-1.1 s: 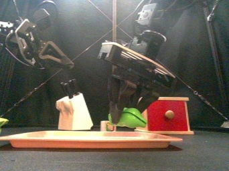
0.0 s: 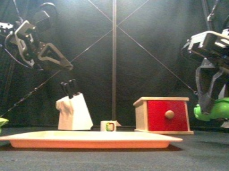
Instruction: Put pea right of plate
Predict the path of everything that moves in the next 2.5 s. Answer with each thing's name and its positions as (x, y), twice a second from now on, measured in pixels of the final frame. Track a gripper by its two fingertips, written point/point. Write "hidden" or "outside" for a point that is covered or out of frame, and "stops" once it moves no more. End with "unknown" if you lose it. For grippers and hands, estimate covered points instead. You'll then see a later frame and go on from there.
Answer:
green toy pea pod: (216, 110) (217, 126) (211, 134) (210, 134) (216, 133) (214, 133)
right gripper: (205, 114)/(222, 110) (208, 120)/(225, 119) (207, 122)/(228, 123) (196, 128)/(219, 129) (193, 135)/(216, 133) (189, 122)/(209, 127)

